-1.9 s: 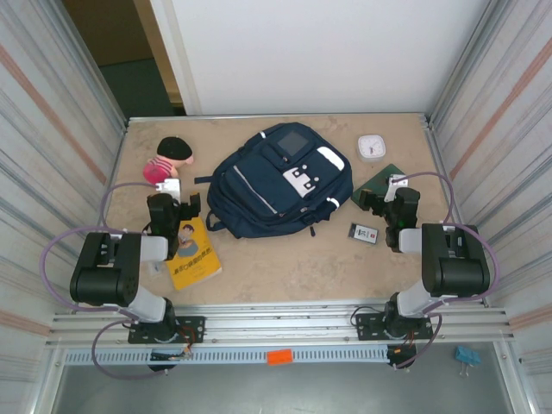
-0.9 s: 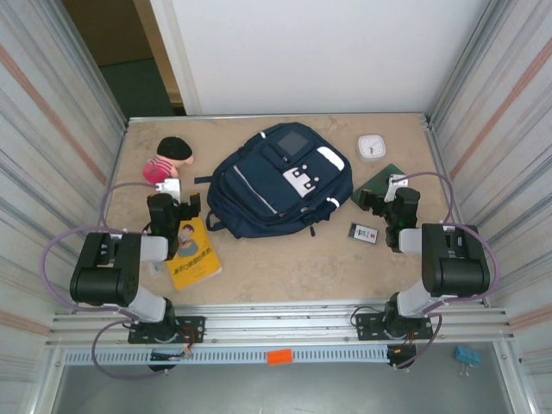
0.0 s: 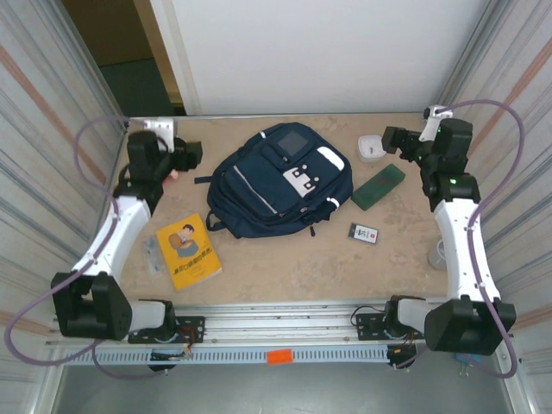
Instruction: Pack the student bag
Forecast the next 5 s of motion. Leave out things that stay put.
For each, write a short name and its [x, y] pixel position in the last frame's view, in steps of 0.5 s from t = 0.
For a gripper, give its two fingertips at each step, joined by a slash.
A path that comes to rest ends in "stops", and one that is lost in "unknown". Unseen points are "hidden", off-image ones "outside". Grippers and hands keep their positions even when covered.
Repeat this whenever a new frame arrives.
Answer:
navy blue backpack: [280, 182] [280, 182] [278, 186] [280, 198] [277, 205] [276, 206] [277, 205] [277, 202] [269, 204] [259, 199] [258, 202]
robot's left gripper: [166, 140]/[195, 142] [208, 157]/[222, 154] [218, 177]/[219, 177] [226, 194]/[227, 194] [212, 224]/[237, 218] [250, 191]/[266, 216] [285, 213]/[286, 239] [290, 214]/[290, 238] [280, 211]/[280, 213] [255, 188]/[255, 190] [252, 189]/[252, 190]
robot's right gripper: [393, 128]/[426, 134] [339, 196]/[362, 210] [313, 212]/[333, 227] [314, 203]/[332, 219] [322, 187]/[340, 200] [334, 193]/[354, 204] [338, 203]/[358, 214] [337, 204]/[358, 216] [333, 212]/[356, 216] [321, 218]/[338, 211] [316, 211]/[327, 203]

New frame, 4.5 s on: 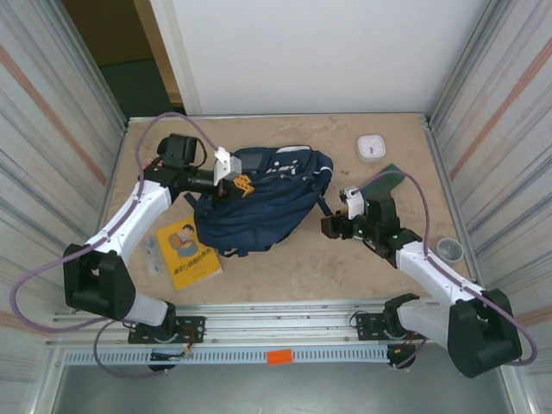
robot's left gripper: [254, 187]/[254, 188] [252, 189]/[252, 190] [254, 187]/[254, 189] [256, 176]/[257, 178] [256, 177]/[256, 178] [255, 176]/[255, 177] [259, 169]/[260, 170] [260, 168]/[261, 169] [259, 171]/[260, 172] [252, 165]/[253, 166] [257, 168]/[258, 169]
robot's right gripper: [321, 218]/[336, 211] [315, 209]/[325, 201] [320, 205]/[320, 205] [318, 214]/[319, 213] [312, 214]/[316, 210] [314, 211]/[314, 210] [305, 218]/[305, 218] [304, 212]/[305, 211] [305, 207]/[306, 207] [303, 210]/[304, 210] [307, 206]/[308, 205]

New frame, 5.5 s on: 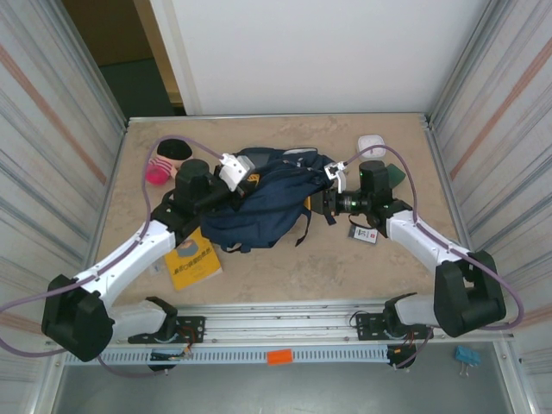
robot's right gripper: [303, 200]/[306, 199] [308, 196]/[309, 196] [302, 202]/[302, 202] [294, 210]/[294, 210] [296, 202]/[299, 201] [305, 189]/[308, 187] [307, 196]/[314, 192] [301, 203]/[307, 196] [302, 203]/[304, 199] [302, 205]/[303, 202] [300, 205]/[300, 205]

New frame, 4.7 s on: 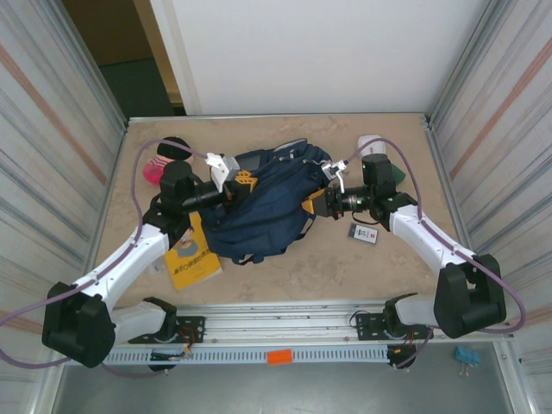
navy blue backpack: [260, 200] [258, 198] [256, 197] [254, 196] [251, 196] [242, 196] [241, 190] [244, 184] [250, 179] [255, 177] [261, 178]
robot's left gripper: [256, 177]/[257, 179] [254, 174]/[255, 176] [252, 172]/[253, 173] [250, 172]/[251, 173] [255, 173]/[256, 174] [247, 172]/[248, 173] [255, 163]/[256, 164] [260, 154]/[262, 154] [265, 142]/[266, 142] [270, 138]/[271, 139] [272, 145]/[273, 146]
robot's right gripper: [302, 204]/[303, 202] [299, 206]/[300, 204] [297, 205]/[298, 205] [291, 210]/[291, 210] [301, 202]/[301, 202] [292, 202]/[292, 202] [283, 205]/[283, 205] [281, 203]/[281, 203] [282, 202]/[282, 202] [279, 197]/[293, 200] [287, 182]/[302, 189]

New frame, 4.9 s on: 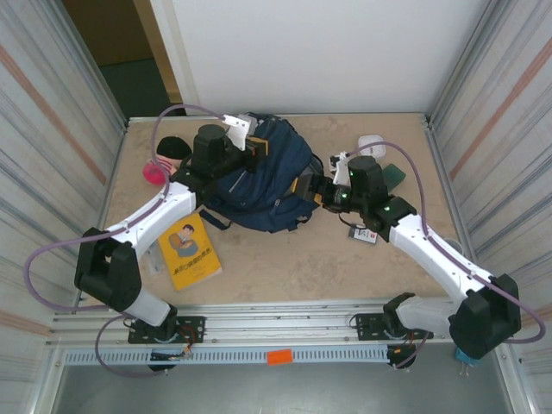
navy blue backpack: [260, 176] [267, 186] [269, 193] [267, 195] [266, 194] [266, 195] [266, 194] [266, 193] [264, 194] [265, 198] [271, 197]
robot's left gripper: [267, 141]/[268, 141] [280, 156]/[280, 157] [258, 149]/[269, 156] [247, 205]/[261, 211] [253, 213]/[267, 222] [258, 214]/[271, 223] [261, 219]/[265, 223] [254, 210]/[256, 211] [259, 216]/[261, 218] [255, 229]/[256, 230] [240, 226]/[241, 226]
robot's right gripper: [293, 184]/[309, 192] [276, 175]/[288, 181] [277, 180]/[277, 180] [268, 178]/[269, 179] [267, 179]/[268, 179] [267, 180]/[267, 180] [267, 181]/[268, 181] [271, 177]/[272, 177] [266, 176]/[267, 177] [266, 175]/[266, 176] [272, 160]/[273, 160]

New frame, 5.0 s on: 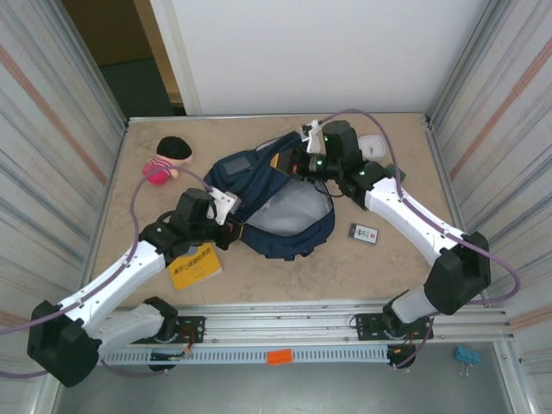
navy blue backpack: [271, 197] [271, 201] [276, 200] [277, 185] [279, 185] [281, 190] [281, 191] [284, 184] [289, 173] stops
yellow book: [189, 252] [189, 252] [189, 252] [189, 252] [189, 252] [189, 252] [189, 252] [194, 249] [203, 244] [207, 242] [207, 242]
robot's left gripper: [241, 226]/[242, 227] [218, 204]/[219, 204] [205, 185]/[221, 184] [202, 203]/[218, 197] [201, 213]/[218, 204] [184, 225]/[197, 210] [182, 234]/[195, 218] [181, 244]/[193, 228] [200, 241]/[213, 228] [189, 221]/[202, 206] [180, 247]/[191, 232]
robot's right gripper: [272, 160]/[273, 161] [272, 152]/[272, 152] [279, 154]/[280, 155] [275, 157]/[280, 160] [276, 197]/[285, 209] [280, 208]/[294, 225] [276, 214]/[288, 226] [259, 219]/[271, 227] [273, 198]/[285, 207] [245, 194]/[259, 198] [220, 246]/[235, 245]

